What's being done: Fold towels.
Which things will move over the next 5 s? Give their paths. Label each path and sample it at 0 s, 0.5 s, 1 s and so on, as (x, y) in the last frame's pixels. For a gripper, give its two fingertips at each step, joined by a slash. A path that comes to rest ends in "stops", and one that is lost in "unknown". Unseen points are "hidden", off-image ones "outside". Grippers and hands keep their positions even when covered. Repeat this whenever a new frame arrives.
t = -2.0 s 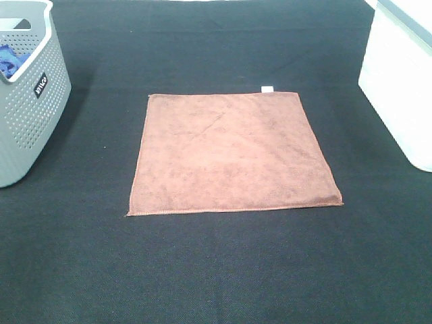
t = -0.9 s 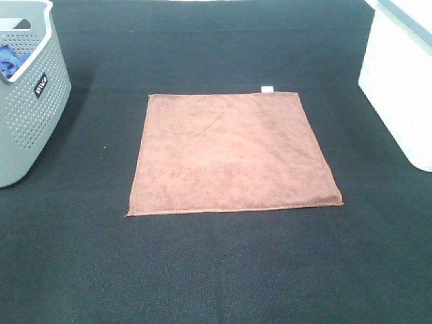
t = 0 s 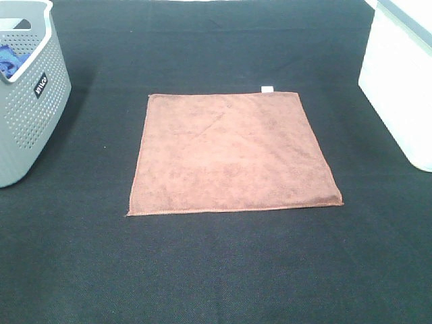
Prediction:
left gripper: outside outside outside outside outside outside outside (42, 161)/(11, 183) (97, 179)/(71, 201) (114, 180)/(88, 202) (136, 182)/(111, 200)
right gripper: outside outside outside outside outside outside outside (376, 158)/(427, 170) (339, 165)/(394, 182) (322, 153)/(364, 176) (314, 166)/(353, 188)

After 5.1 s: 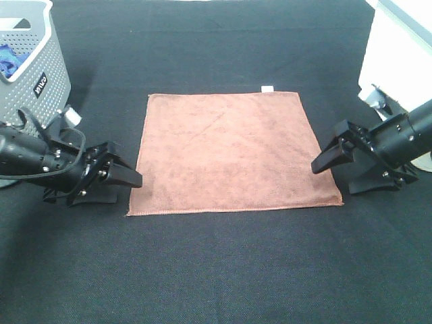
orange towel: (231, 155) (231, 155) (232, 155) (232, 158) (229, 177) (227, 171) (226, 146) (225, 136) (225, 140) stops
left gripper: (142, 182)/(117, 200) (153, 184)/(139, 195) (165, 185)/(162, 190) (154, 196)/(151, 200) (139, 215)/(136, 221) (136, 184)/(132, 189) (140, 118)/(136, 124) (139, 104)/(136, 108) (151, 119)/(127, 126) (160, 128)/(124, 136) (170, 139)/(141, 147)
right gripper: (313, 170)/(350, 191) (308, 174)/(329, 187) (304, 179)/(308, 183) (315, 186)/(319, 191) (320, 201)/(325, 205) (316, 172)/(321, 176) (306, 114)/(310, 117) (299, 101)/(304, 104) (287, 110)/(312, 123) (293, 120)/(325, 135) (297, 126)/(331, 138)

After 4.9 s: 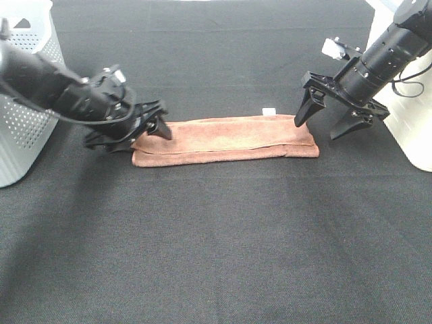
orange towel: (225, 140) (228, 140) (207, 136) (200, 135) (224, 141) (227, 142) stops
left gripper: (171, 138)/(134, 147) (167, 144)/(161, 147) (153, 109)/(148, 113) (168, 93)/(163, 96) (242, 118)/(238, 120) (268, 88)/(228, 105) (219, 43)/(186, 58) (196, 52)/(164, 68) (188, 60)/(157, 75) (171, 47)/(137, 58) (147, 28)/(111, 34)
right gripper: (297, 126)/(331, 138) (297, 126)/(331, 138) (297, 125)/(331, 138) (296, 125)/(331, 138) (296, 126)/(331, 139) (286, 120)/(318, 136) (223, 106)/(252, 124) (215, 116)/(242, 137) (239, 117)/(265, 139) (275, 95)/(306, 113) (300, 64)/(337, 78)

